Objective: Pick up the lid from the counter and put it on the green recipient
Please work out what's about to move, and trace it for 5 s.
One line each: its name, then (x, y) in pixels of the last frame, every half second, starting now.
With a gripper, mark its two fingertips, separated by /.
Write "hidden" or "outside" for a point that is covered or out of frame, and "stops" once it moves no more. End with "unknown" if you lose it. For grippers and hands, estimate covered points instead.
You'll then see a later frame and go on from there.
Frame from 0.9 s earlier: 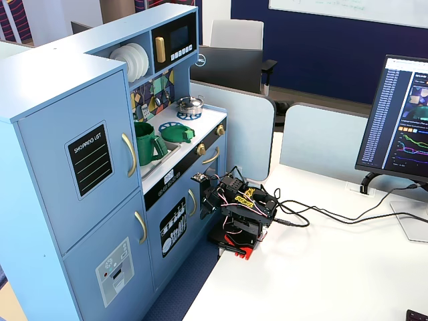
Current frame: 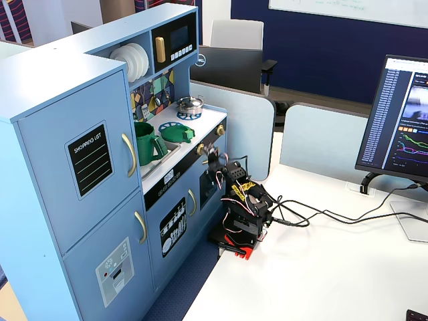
green lid: (177, 133) (177, 133) (177, 133) (177, 133) (176, 130) (167, 117) (150, 119) (143, 123) (141, 126) stops
black robot gripper: (200, 191)/(203, 189) (193, 174)/(198, 171) (186, 156)/(193, 152) (179, 139)/(189, 134) (181, 134)/(187, 131) (174, 120)/(179, 118) (159, 121)/(163, 118) (152, 125)/(156, 122) (149, 128)/(153, 124) (147, 128)/(151, 124) (145, 129)/(152, 123)

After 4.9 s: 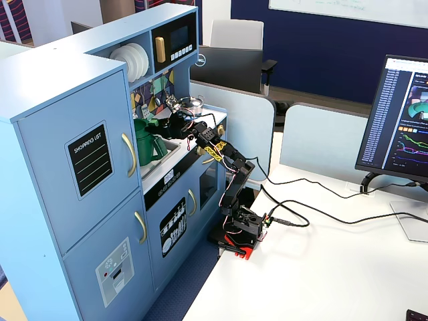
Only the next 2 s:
black robot gripper: (145, 129)/(152, 123) (145, 129)/(152, 122) (164, 145)/(171, 139) (184, 170)/(190, 165) (201, 215)/(203, 213)

